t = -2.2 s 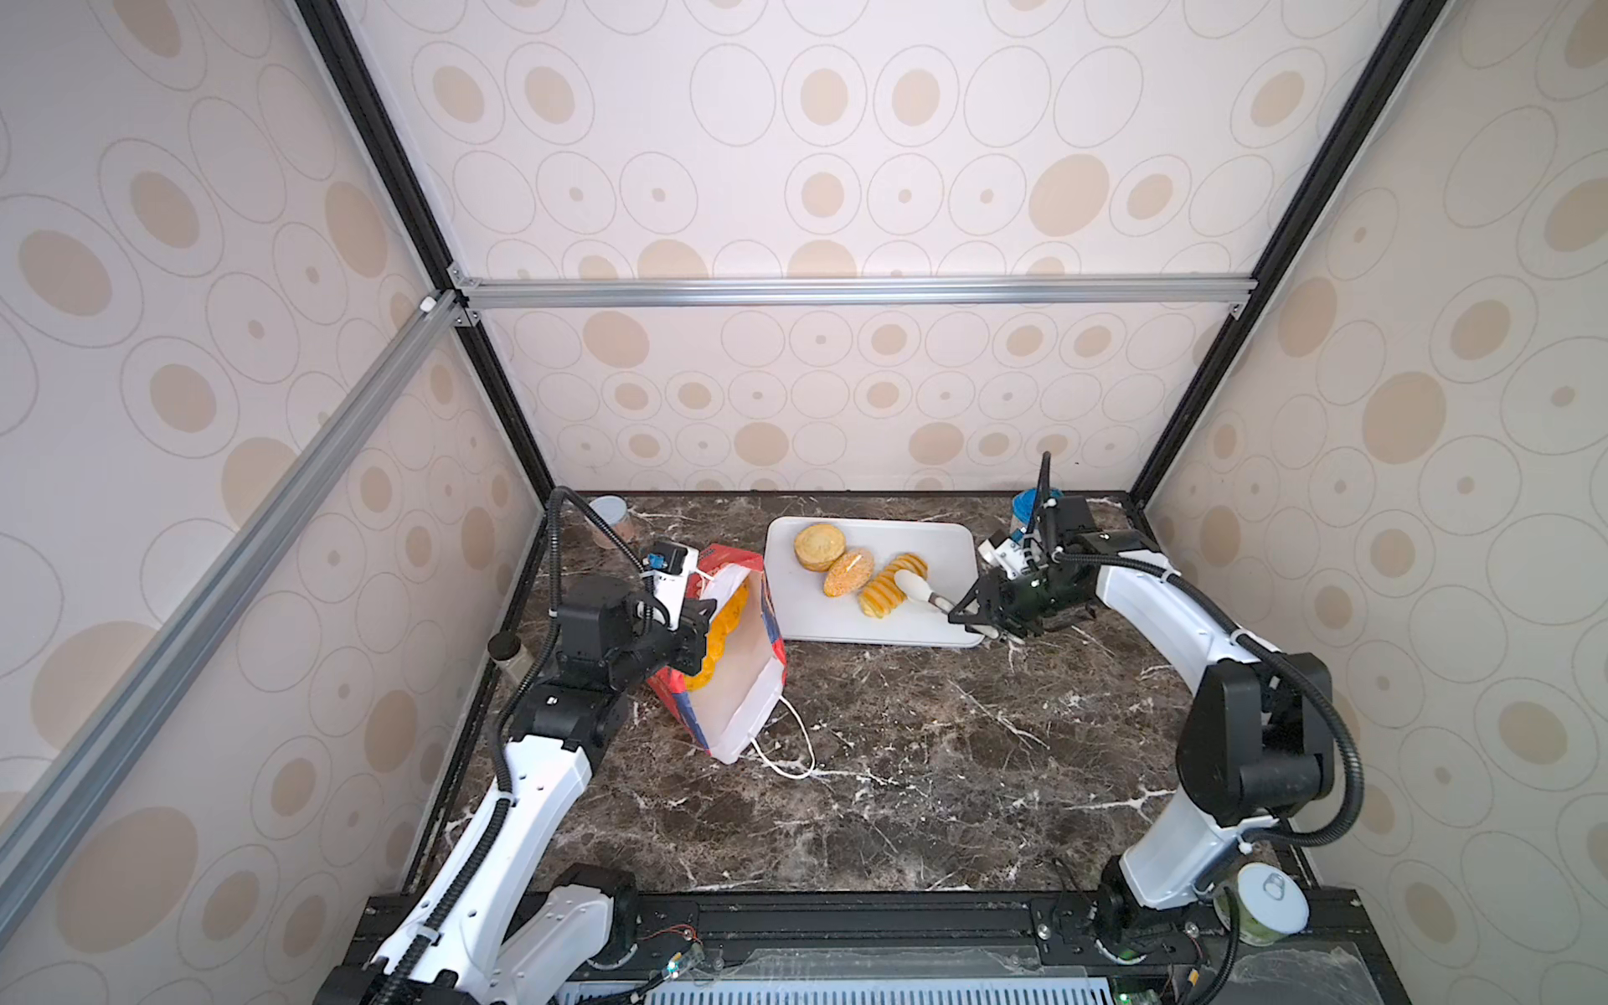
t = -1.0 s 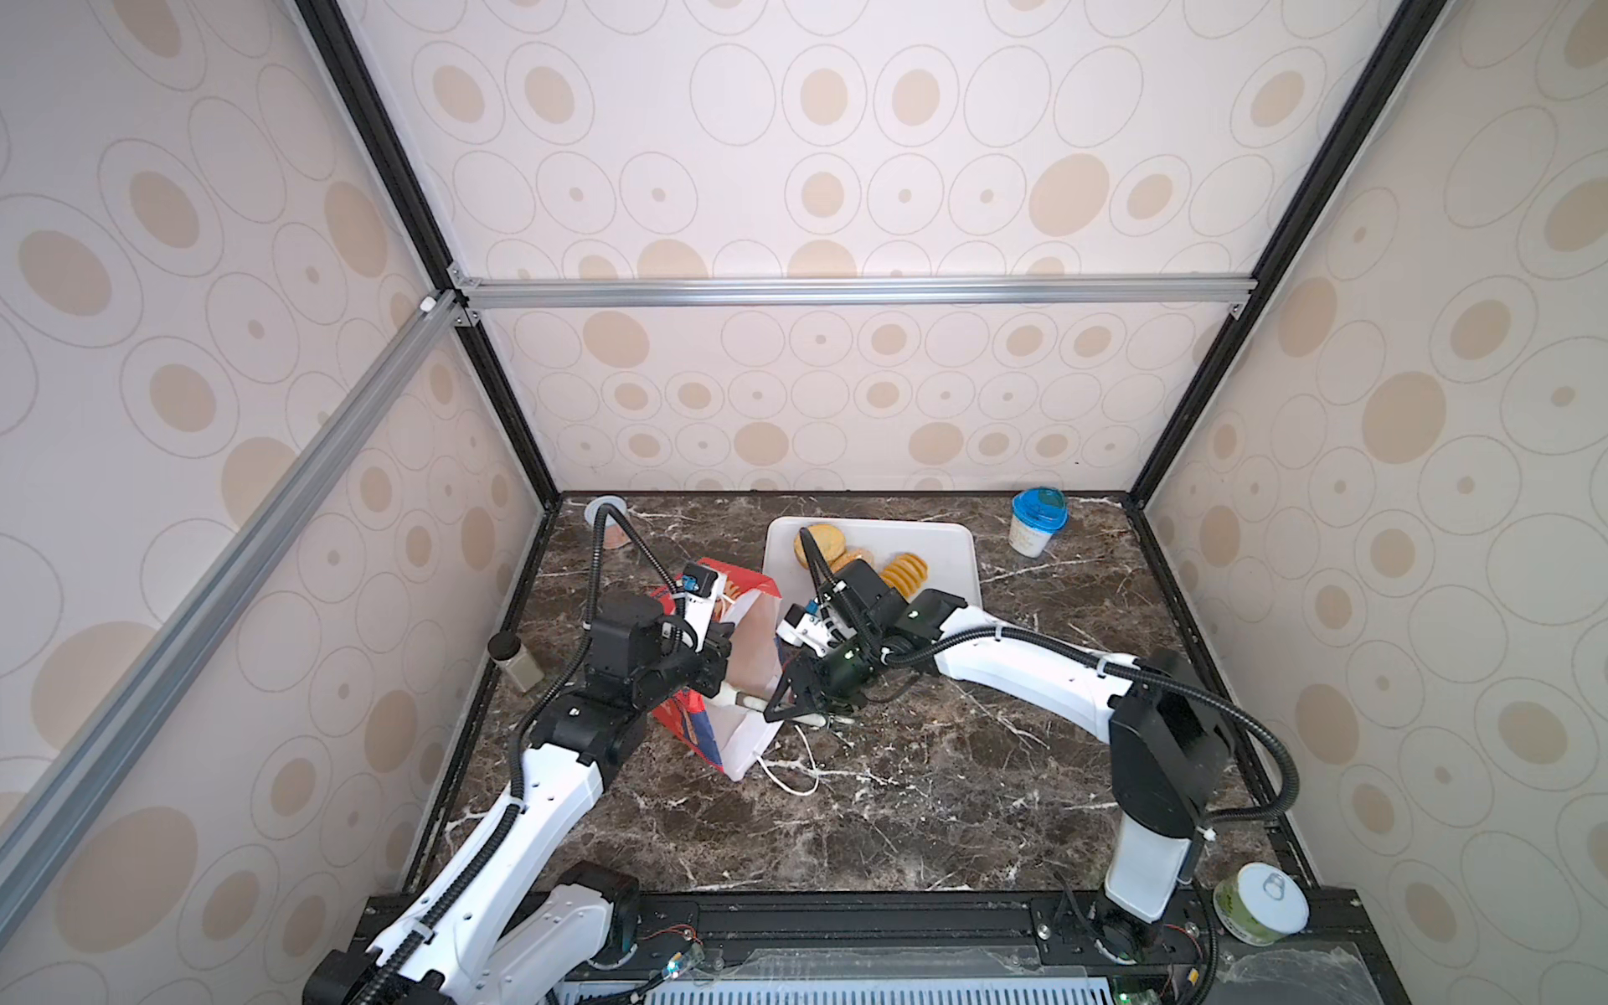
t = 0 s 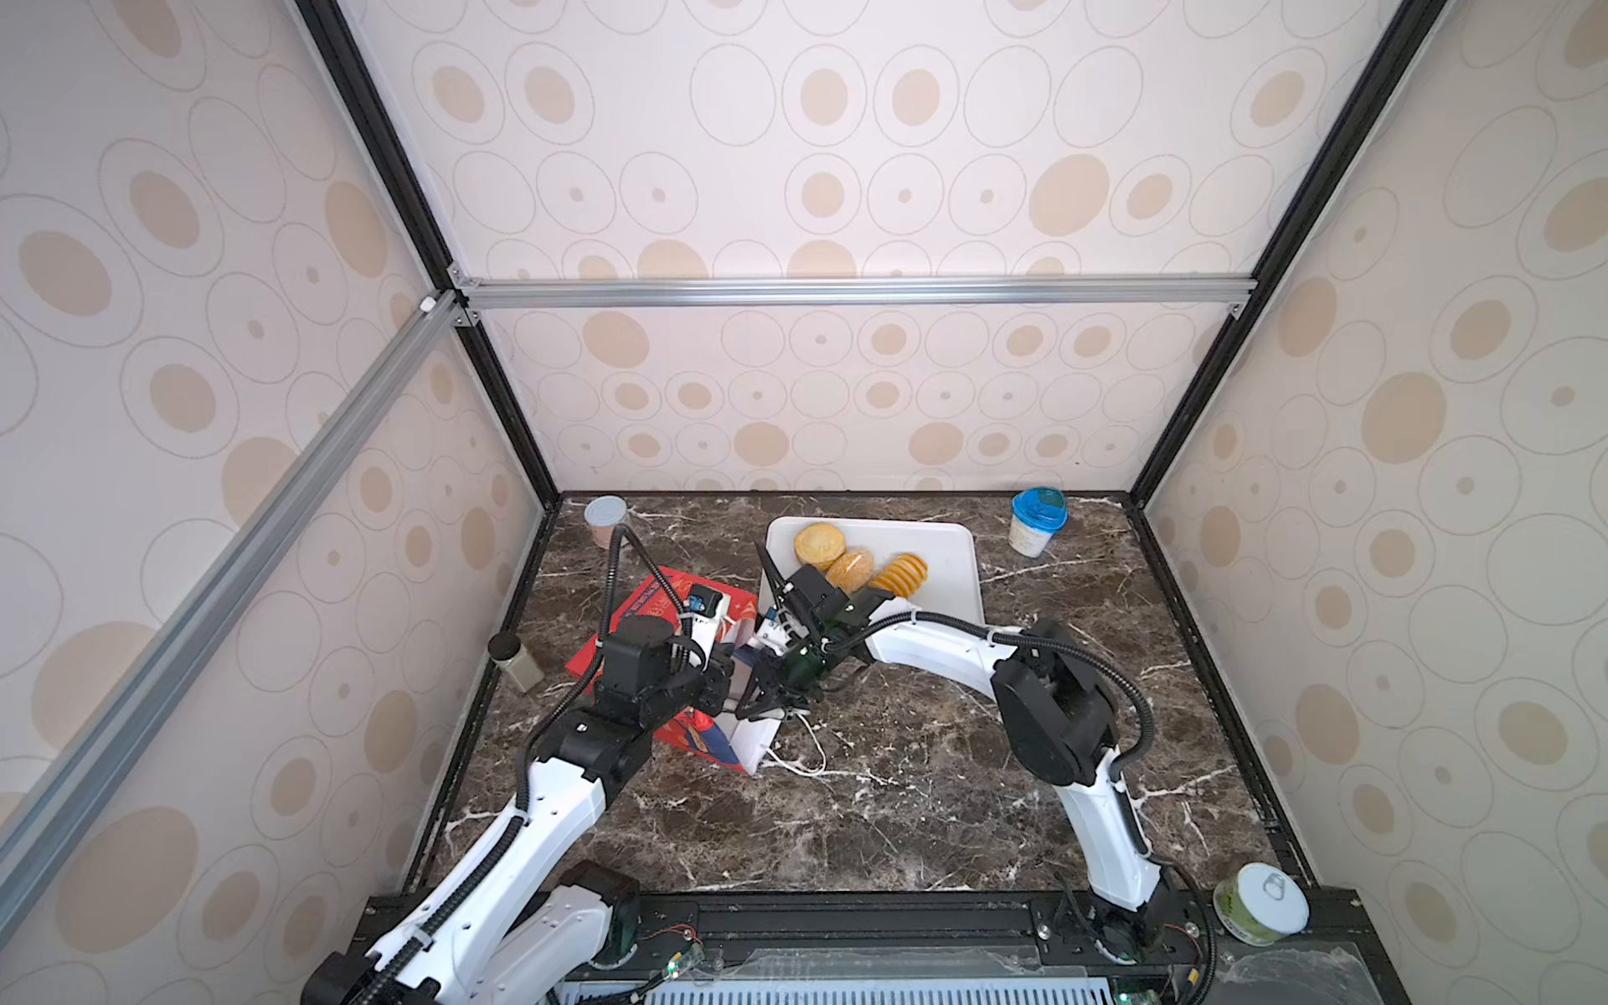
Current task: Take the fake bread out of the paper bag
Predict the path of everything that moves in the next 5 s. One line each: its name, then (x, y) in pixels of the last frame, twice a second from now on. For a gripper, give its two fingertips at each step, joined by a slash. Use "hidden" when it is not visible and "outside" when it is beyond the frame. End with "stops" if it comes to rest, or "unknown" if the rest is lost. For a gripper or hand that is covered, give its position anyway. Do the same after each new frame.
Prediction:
white-tipped tongs: (713, 691) (753, 710) (770, 703) (744, 687) (728, 680) (747, 696) (782, 715) (790, 712) (776, 692) (759, 676) (748, 673)
robot's left gripper: (732, 647)/(733, 648) (728, 651)/(729, 652) (732, 658)/(733, 659) (757, 674)/(757, 674) (747, 674)/(748, 675) stops
robot's right gripper: (734, 713)/(743, 715) (786, 723)/(794, 723) (787, 713)/(796, 712) (755, 699)/(771, 699) (737, 697)/(753, 697) (761, 715)/(769, 716) (808, 734)/(816, 734) (799, 722)/(810, 723) (785, 701)/(798, 706) (772, 687)/(792, 693) (759, 691)/(771, 694)

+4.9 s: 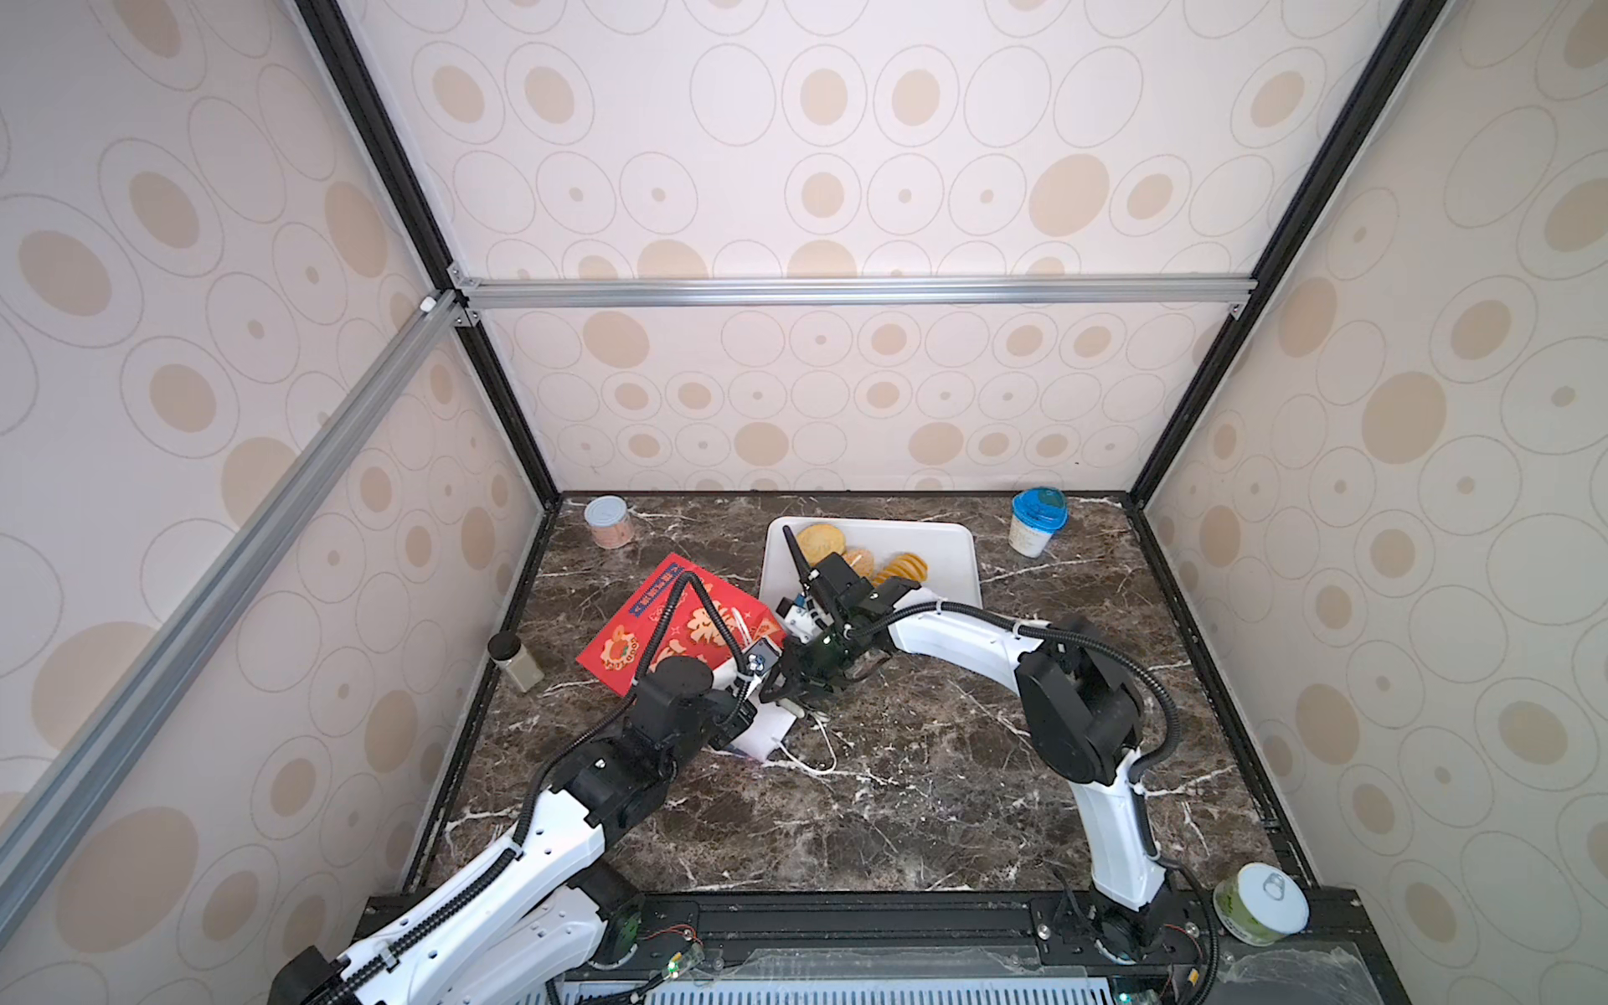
red paper bag: (691, 651) (706, 658) (713, 659) (705, 648) (690, 634) (672, 617) (665, 614) (673, 616) (679, 618) (687, 620) (700, 623)
long twisted bread: hidden hidden hidden hidden (745, 667) (767, 652) (859, 584) (916, 573) (918, 585) (920, 596) (920, 606)
white-tipped tongs: (744, 671) (766, 683) (801, 681) (816, 666) (825, 676) (849, 668) (932, 625) (969, 609) (968, 617) (968, 625) (975, 632)
robot's left gripper: (744, 668)/(745, 668) (746, 663)/(747, 664) (742, 631)/(742, 631) (745, 632)/(746, 633) (728, 612)/(729, 612) (710, 580)/(711, 581) (689, 579)/(690, 579) (703, 582)/(705, 582) stops
robot's right gripper: (761, 695)/(773, 697) (784, 707)/(795, 707) (813, 693)/(822, 692) (819, 676)/(826, 679) (837, 693)/(843, 695) (853, 698)/(858, 699) (948, 616)/(953, 622) (974, 633)/(979, 640) (970, 637)/(975, 645) (967, 632)/(975, 644) (976, 645)/(987, 659)

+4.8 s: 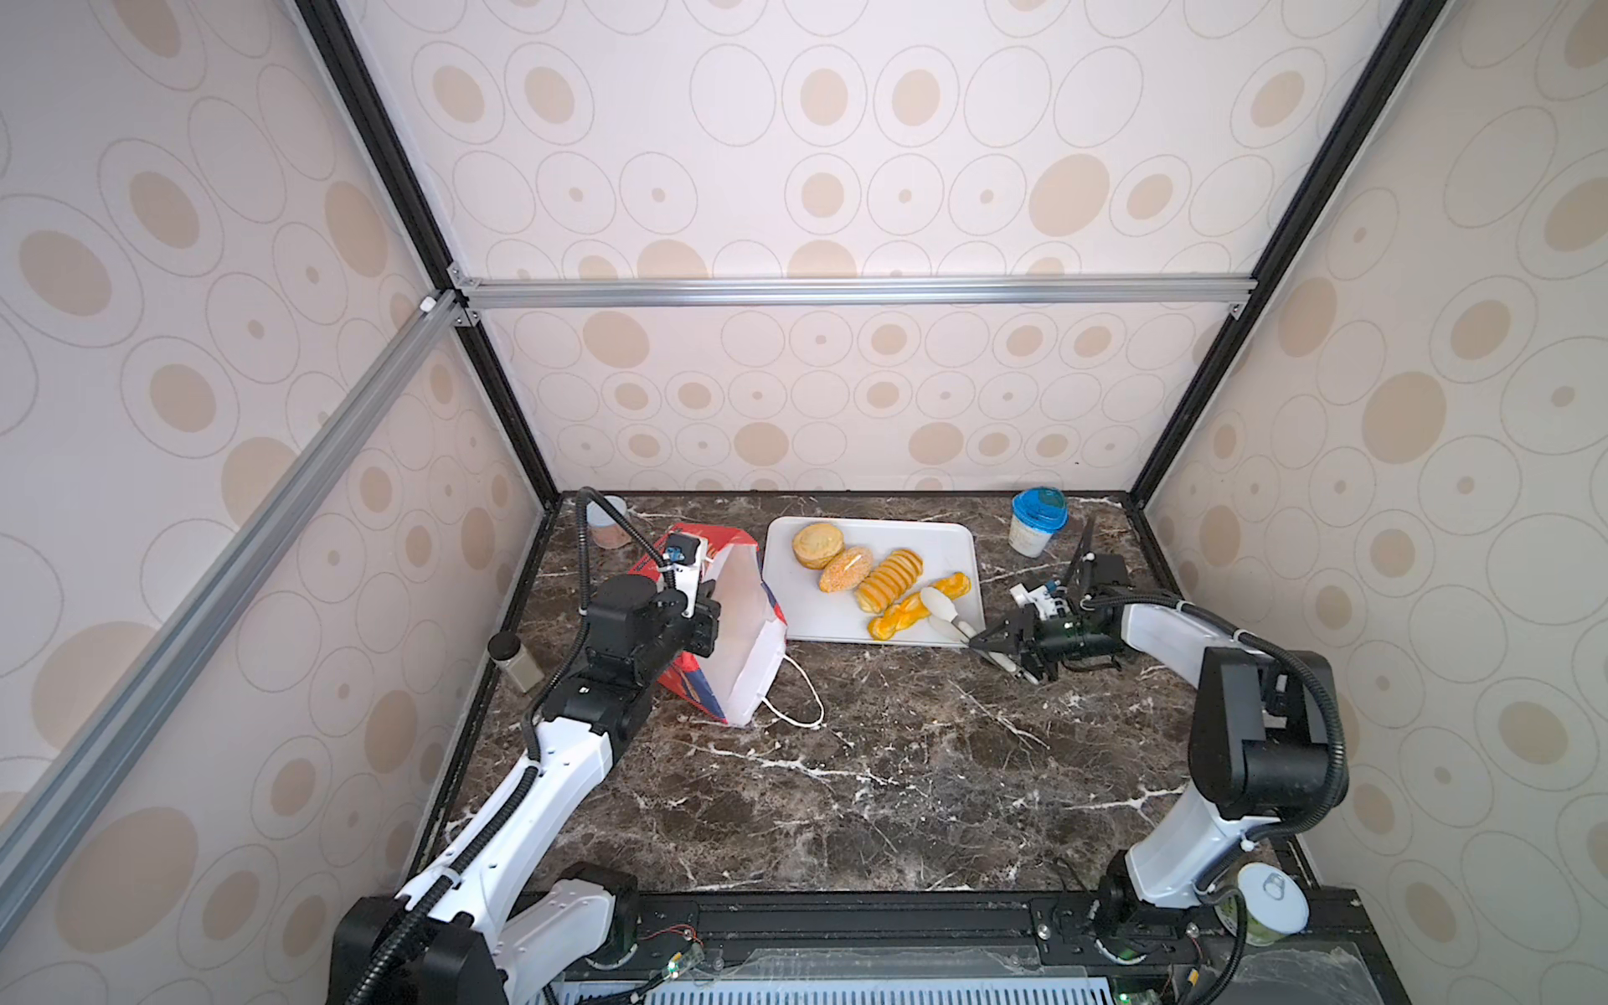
red paper bag: (696, 623) (705, 623) (717, 642) (703, 653) (699, 648) (688, 648) (703, 643) (711, 647) (726, 657) stops
white-tipped tongs: (970, 631) (982, 633) (934, 648) (837, 719) (794, 721) (759, 706) (774, 693) (784, 697) (808, 708) (823, 716) (796, 704)
robot's left gripper: (710, 583)/(711, 583) (715, 586)/(716, 586) (742, 612)/(742, 613) (738, 628)/(738, 628) (728, 630)/(729, 631) (747, 647)/(748, 648) (773, 657)/(773, 657) (770, 656)/(771, 657) (782, 680)/(783, 681) (779, 671)/(780, 672) (778, 661)/(779, 661)
robot's right gripper: (972, 644)/(981, 658) (980, 644)/(993, 658) (939, 656)/(953, 665) (856, 739)/(868, 742) (801, 736)/(814, 738) (780, 737)/(791, 737) (781, 739)/(790, 741) (797, 740)/(808, 740) (826, 736)/(840, 736) (842, 742)/(858, 740) (815, 730)/(830, 728)

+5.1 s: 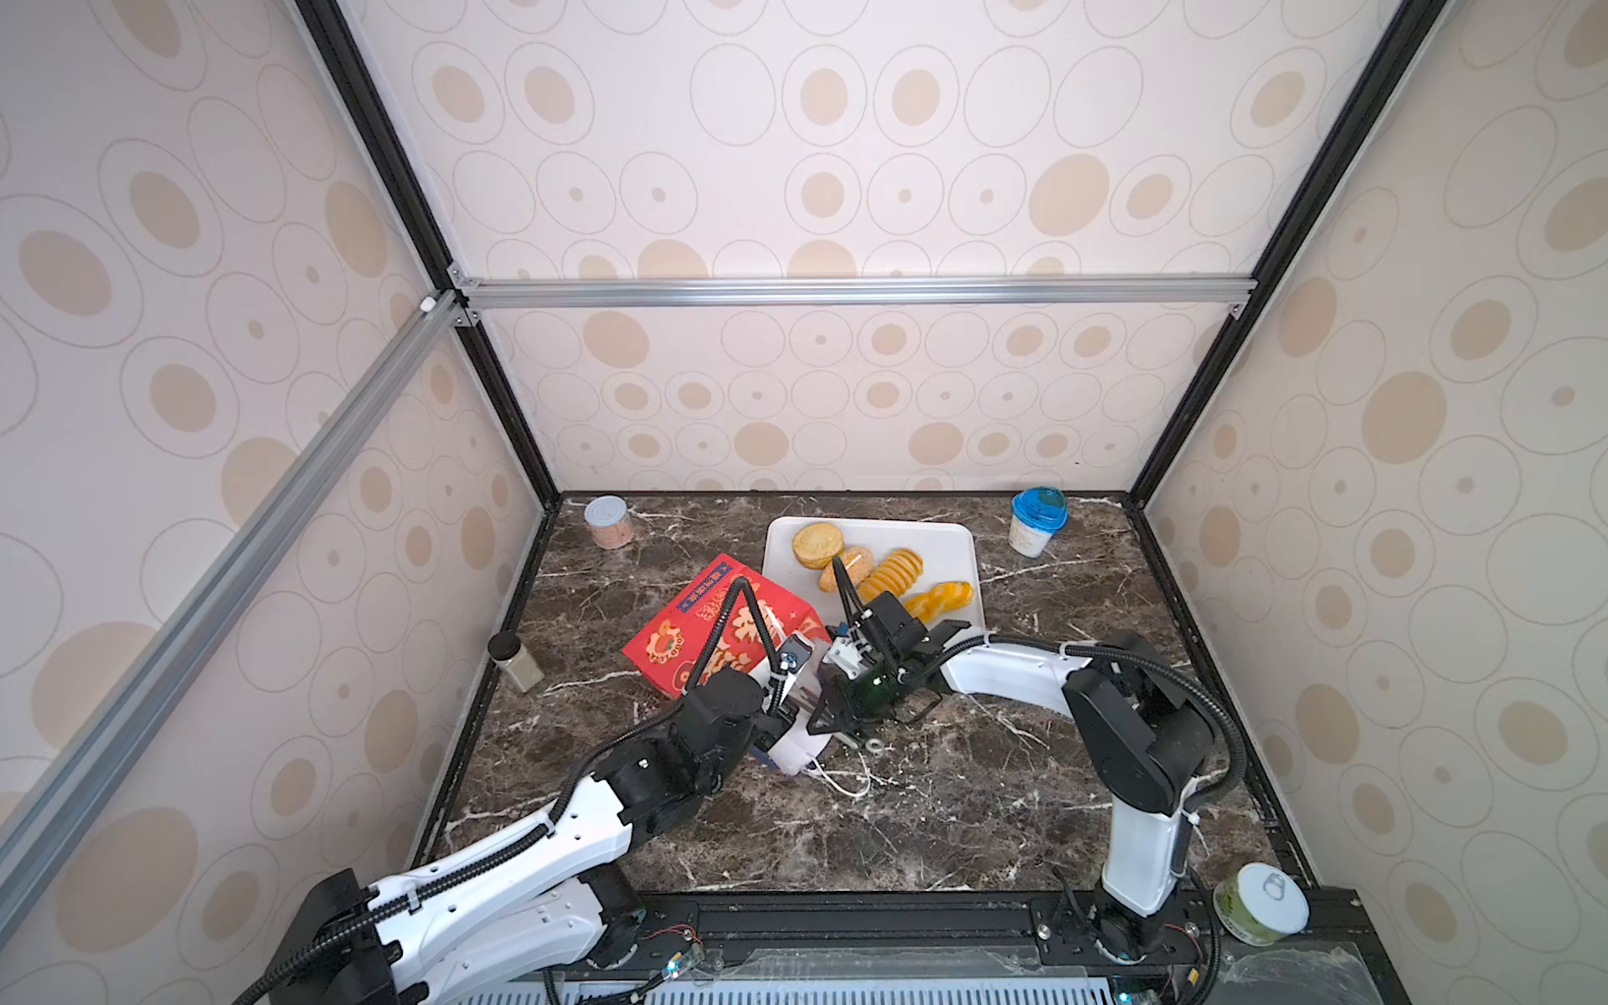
red paper bag: (729, 653) (729, 656) (726, 658) (727, 665) (732, 672) (734, 673) (735, 673) (731, 668) (726, 666) (691, 662) (657, 638)
ring-shaped bread: hidden hidden hidden hidden hidden hidden hidden hidden hidden (738, 662) (771, 632)
white-tipped tongs: (789, 701) (784, 698) (781, 701) (788, 705) (807, 707) (815, 704) (805, 694) (797, 697) (803, 702) (815, 709) (838, 675)
robot's left gripper: (782, 665)/(783, 666) (792, 680)/(793, 681) (791, 685)/(792, 686) (786, 694)/(787, 695) (782, 687)/(783, 688) (782, 687)/(783, 688) (785, 690)/(786, 691) (784, 692)/(785, 693) (767, 676)/(768, 677) (733, 649)/(734, 650) (703, 606)/(704, 606)
robot's right gripper: (806, 727)/(821, 726) (804, 731)/(818, 730) (804, 737)/(818, 735) (809, 739)/(822, 738) (826, 736)/(839, 733) (836, 730)/(849, 734) (825, 719)/(841, 723) (817, 741)/(822, 741) (825, 747)/(832, 746) (831, 747)/(838, 746) (846, 710)/(852, 710)

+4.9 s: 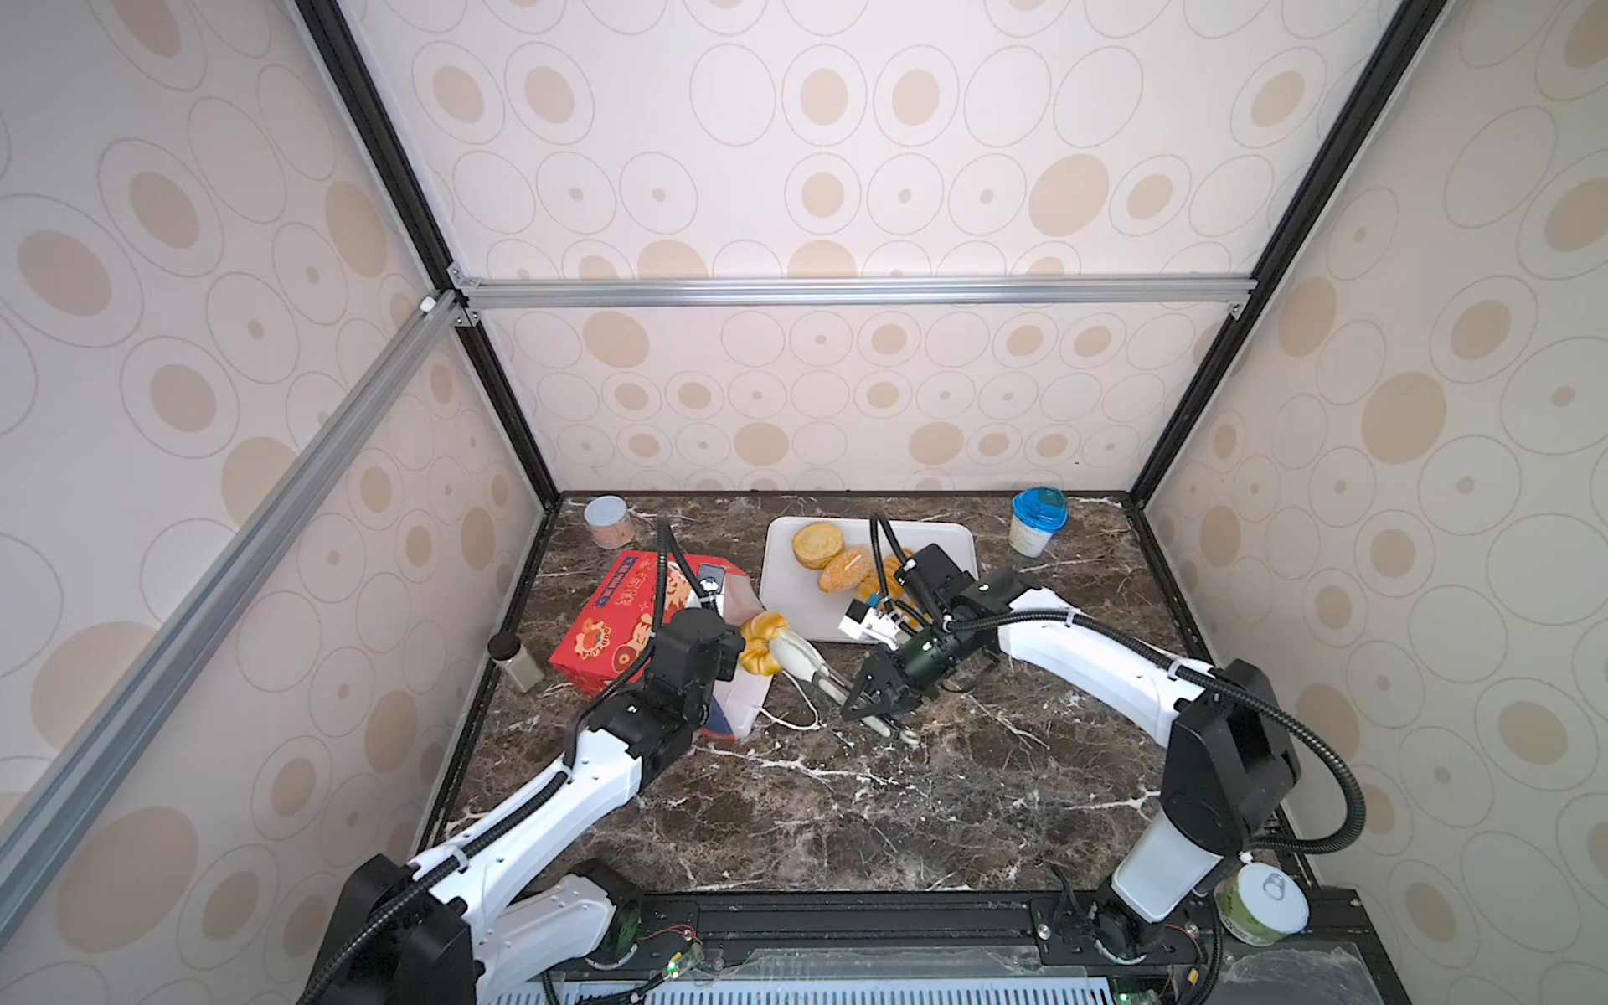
red paper bag: (658, 641) (648, 623) (669, 623) (678, 643) (686, 651) (691, 658) (712, 667) (715, 660) (699, 656) (691, 658) (706, 659)
ring-shaped bread: (764, 643) (819, 558) (800, 577) stops
white-tipped tongs: (832, 683) (879, 621) (849, 616) (842, 613) (852, 613) (872, 648) (811, 688) (763, 691) (748, 683) (745, 683) (775, 700)
robot's left gripper: (703, 611)/(704, 611) (687, 593)/(689, 593) (674, 593)/(675, 593) (690, 620)/(691, 621) (696, 627)/(697, 628) (710, 641)/(711, 642) (744, 659)/(745, 660) (769, 673)/(770, 674) (766, 672)/(767, 673) (755, 670)/(755, 671) (749, 669)/(750, 670)
robot's right gripper: (842, 717)/(848, 718) (878, 648)/(883, 650) (844, 632)/(847, 637) (838, 626)/(843, 637) (854, 626)/(862, 637) (884, 676)/(891, 680) (820, 743)/(829, 750) (770, 705)/(781, 715) (750, 695)/(763, 705) (747, 703)/(754, 709) (793, 727)/(799, 732)

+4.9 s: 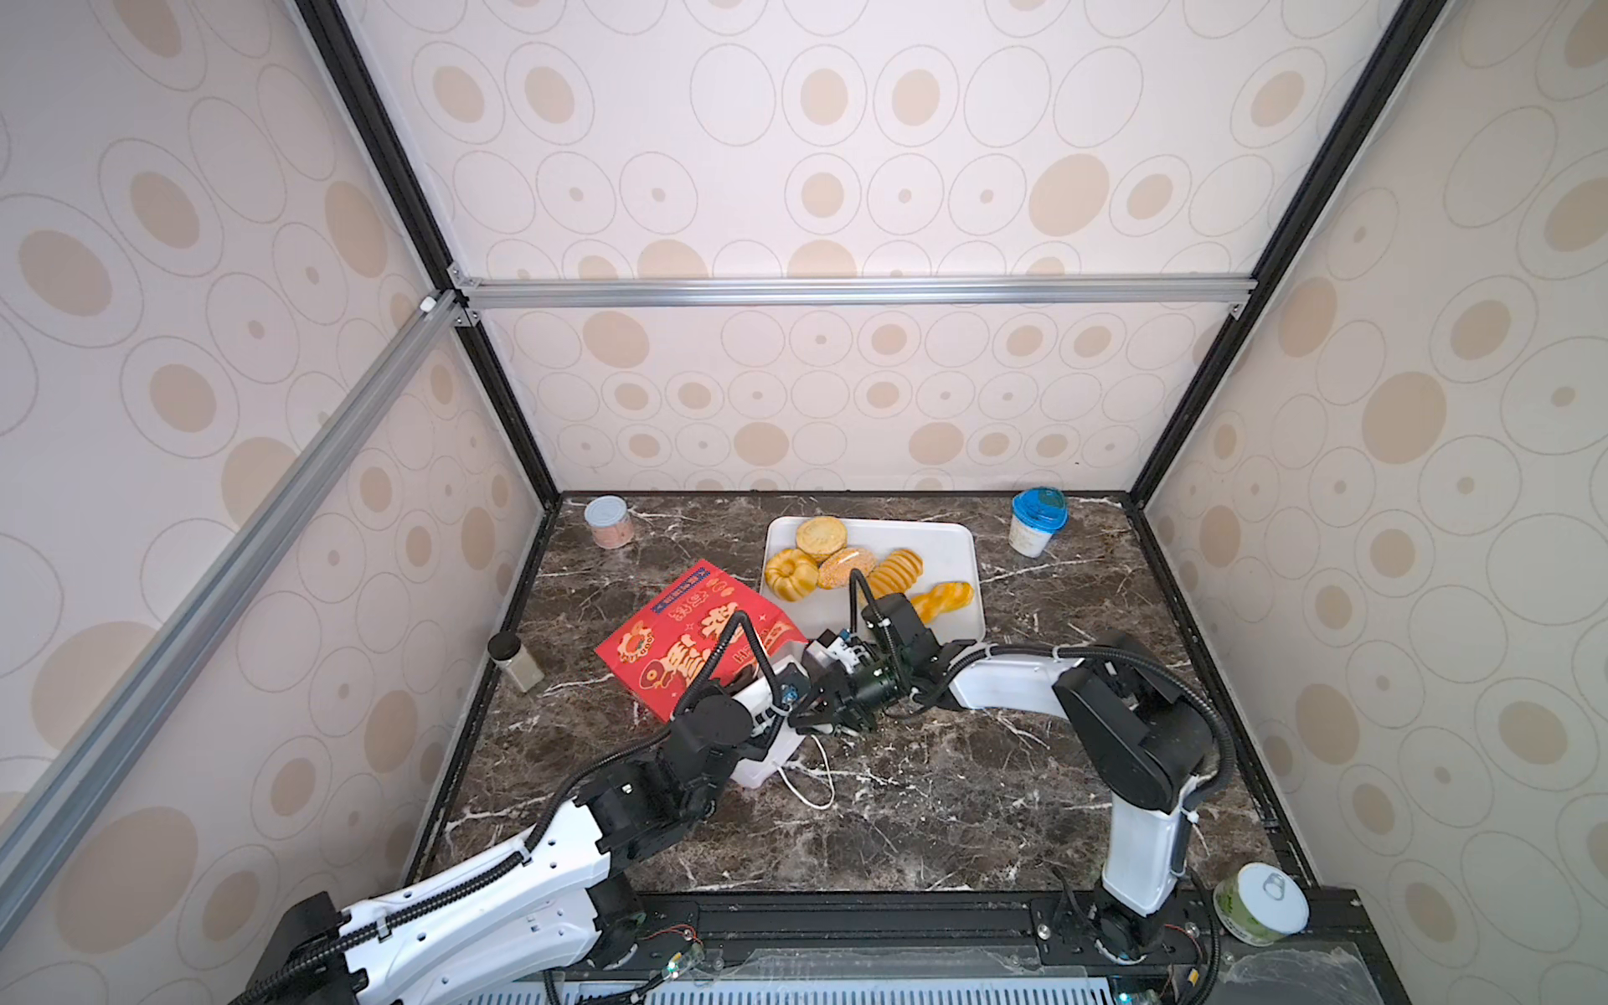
white-tipped tongs: (771, 698) (798, 711) (817, 725) (812, 714) (809, 706) (811, 712) (810, 713) (809, 713) (805, 728) stops
robot's right gripper: (788, 723)/(794, 729) (812, 745)/(817, 750) (830, 758)/(835, 762) (827, 725)/(837, 734) (829, 730)/(842, 743) (829, 737)/(843, 749) (831, 742)/(845, 756) (830, 743)/(843, 759) (829, 760)/(840, 773) stops

